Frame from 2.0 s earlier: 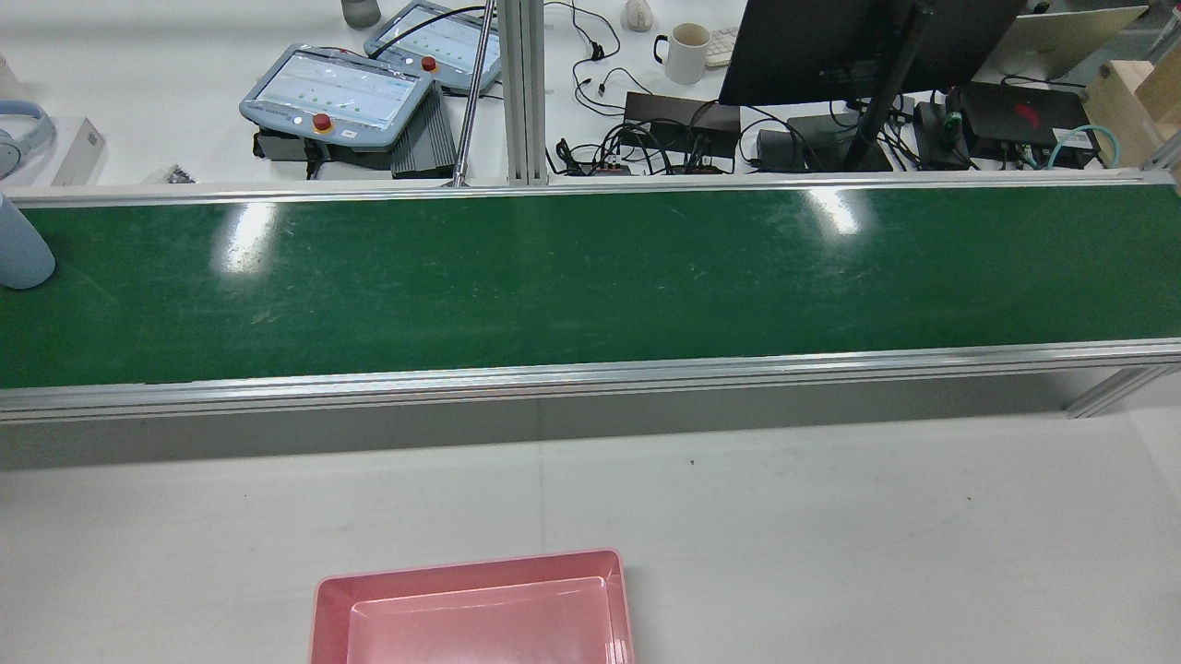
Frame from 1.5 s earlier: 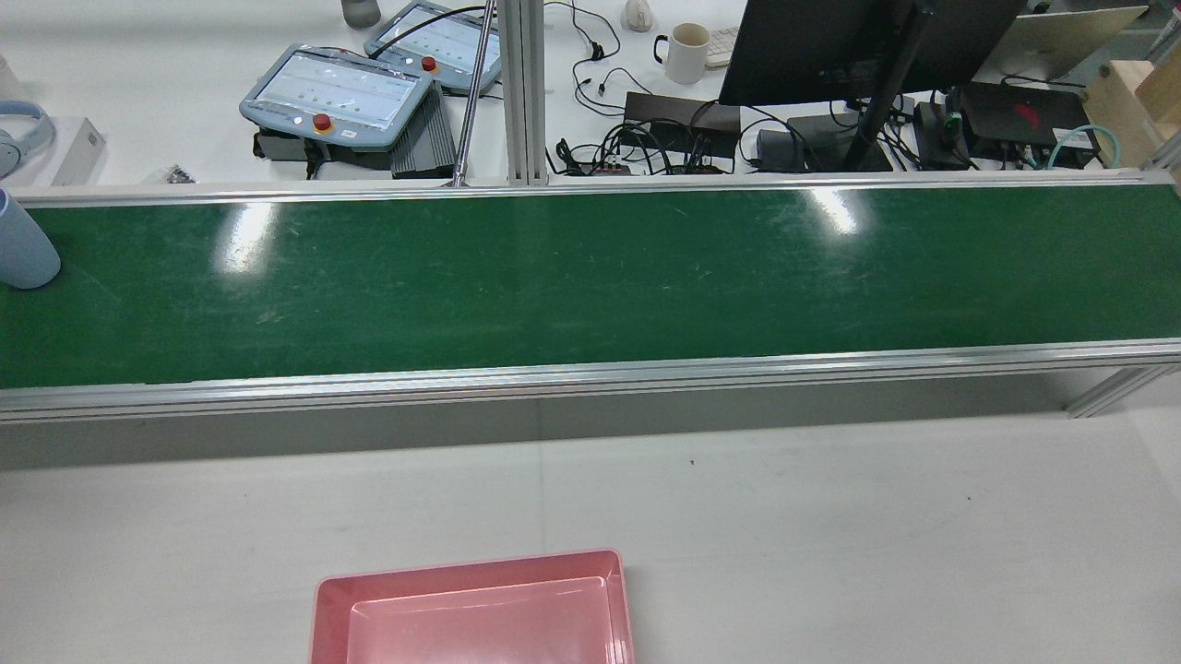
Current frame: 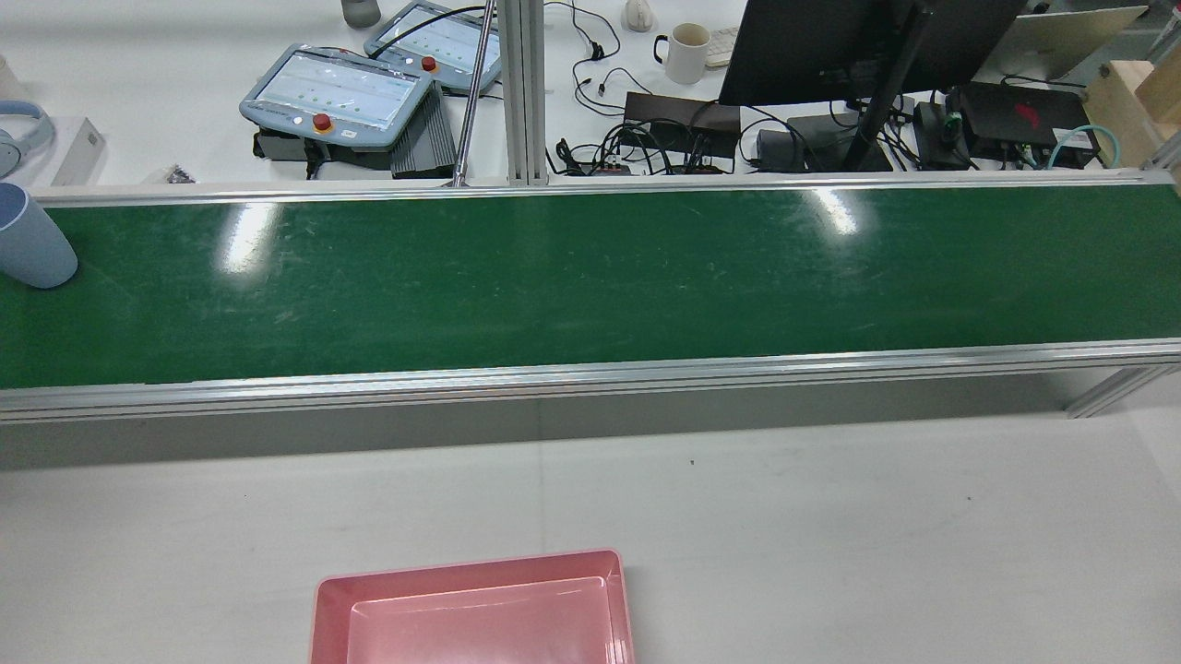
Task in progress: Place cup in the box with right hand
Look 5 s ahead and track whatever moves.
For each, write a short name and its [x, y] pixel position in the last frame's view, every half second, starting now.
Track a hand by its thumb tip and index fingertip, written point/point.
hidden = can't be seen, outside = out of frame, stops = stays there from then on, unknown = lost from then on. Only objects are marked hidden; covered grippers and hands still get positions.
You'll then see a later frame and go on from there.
blue plastic cup: [11, 234] [17, 234] [23, 234] [30, 234] [36, 234] [42, 232] [47, 232] [53, 232] [58, 232] [64, 232] [70, 232]

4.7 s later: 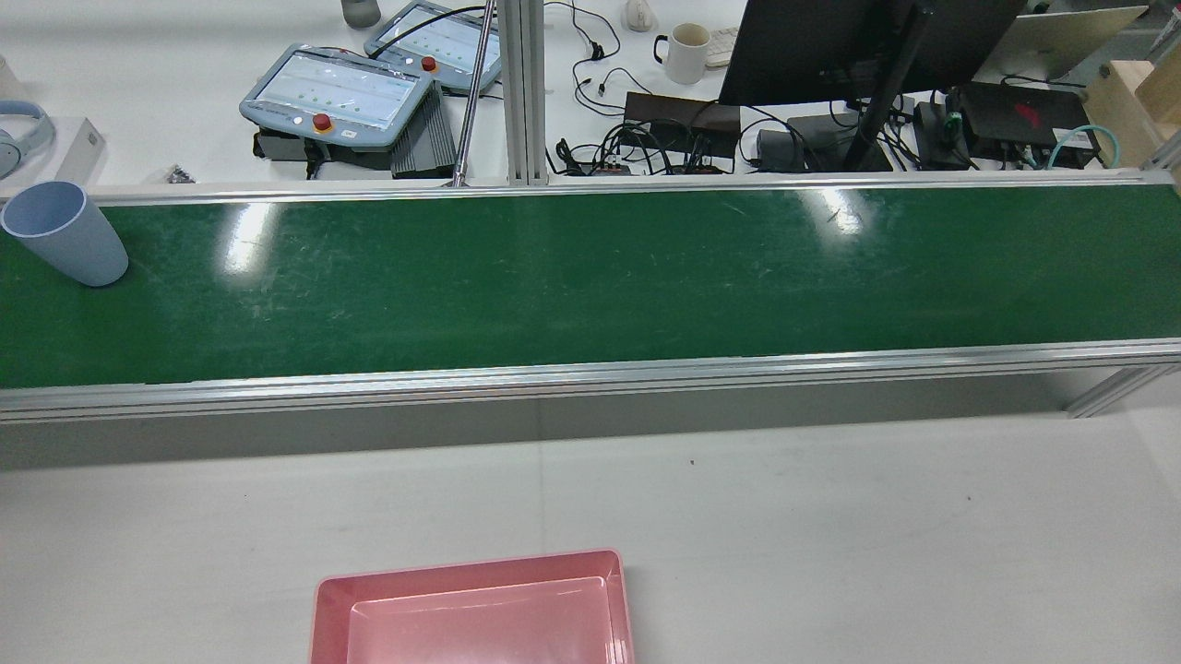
blue plastic cup: [66, 232] [72, 232] [77, 231] [83, 231] [89, 231] [96, 231] [102, 231] [108, 231] [115, 231] [119, 230] [125, 230]

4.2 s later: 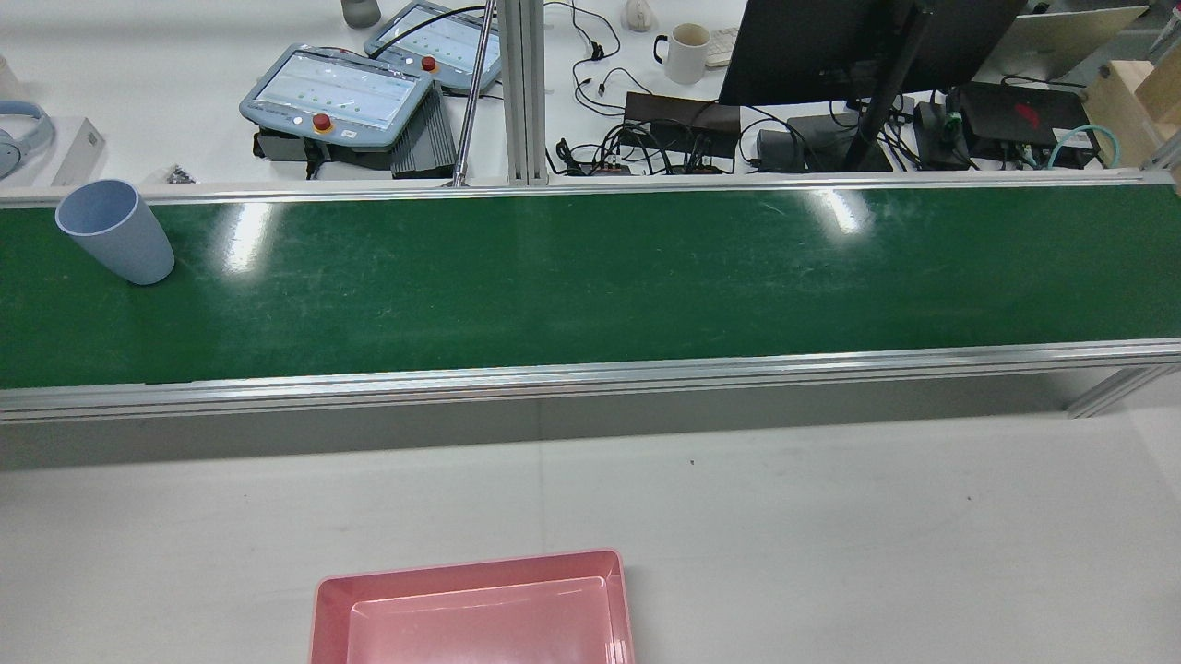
blue plastic cup: [116, 231] [122, 230] [128, 229] [134, 229] [140, 229] [147, 229] [153, 229] [158, 229] [164, 229] [169, 229] [175, 229]

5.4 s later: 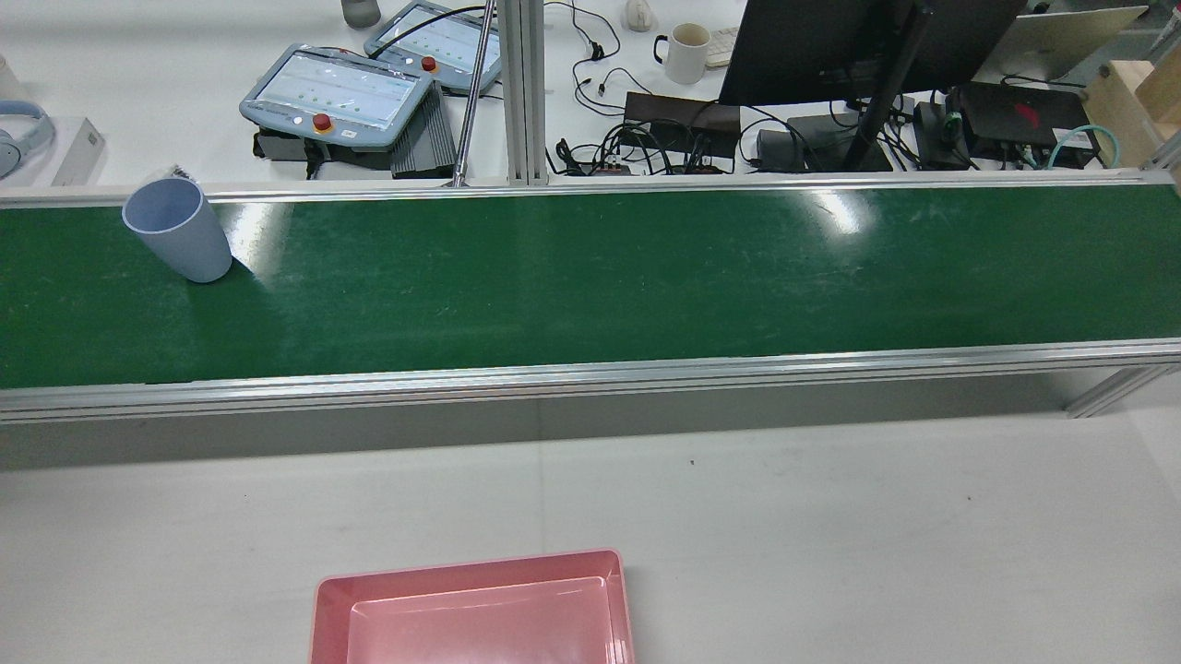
blue plastic cup: [179, 229] [183, 229] [188, 228] [193, 227] [199, 227] [204, 227] [209, 227] [213, 227] [218, 227] [223, 227] [228, 227]

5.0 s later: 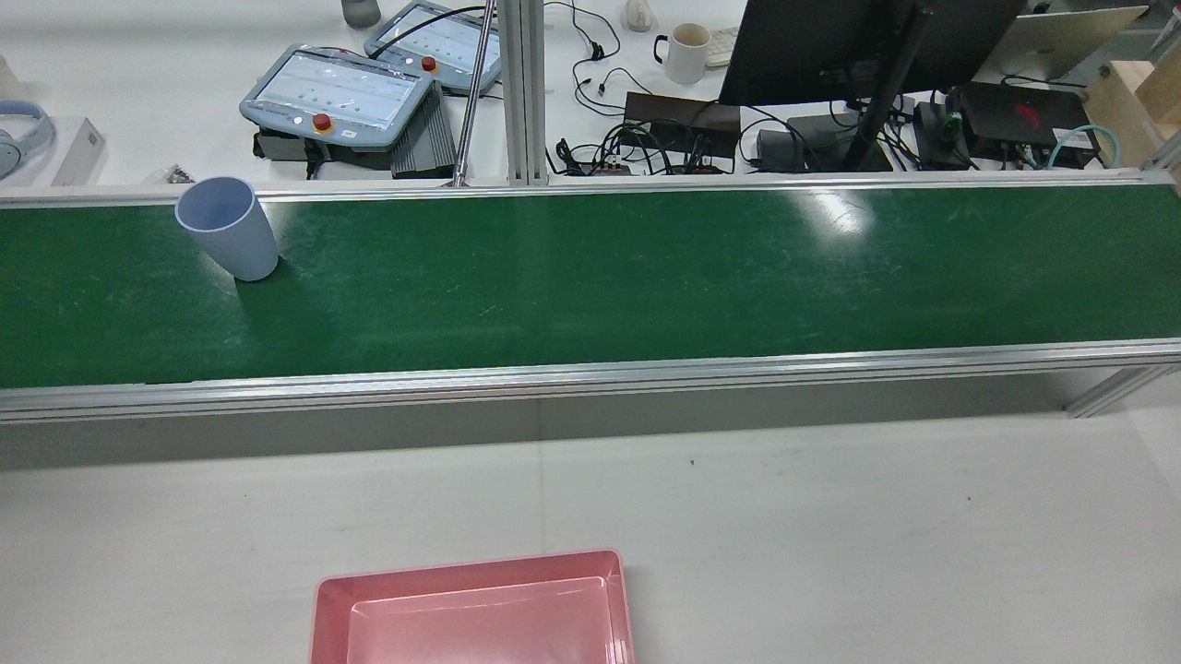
blue plastic cup: [229, 227] [234, 227] [237, 227] [241, 227] [245, 227] [251, 226] [259, 225] [265, 225] [270, 225] [276, 225] [282, 225]
human hand: outside [624, 6]/[611, 4] [605, 43]/[594, 43] outside outside outside outside outside outside outside outside

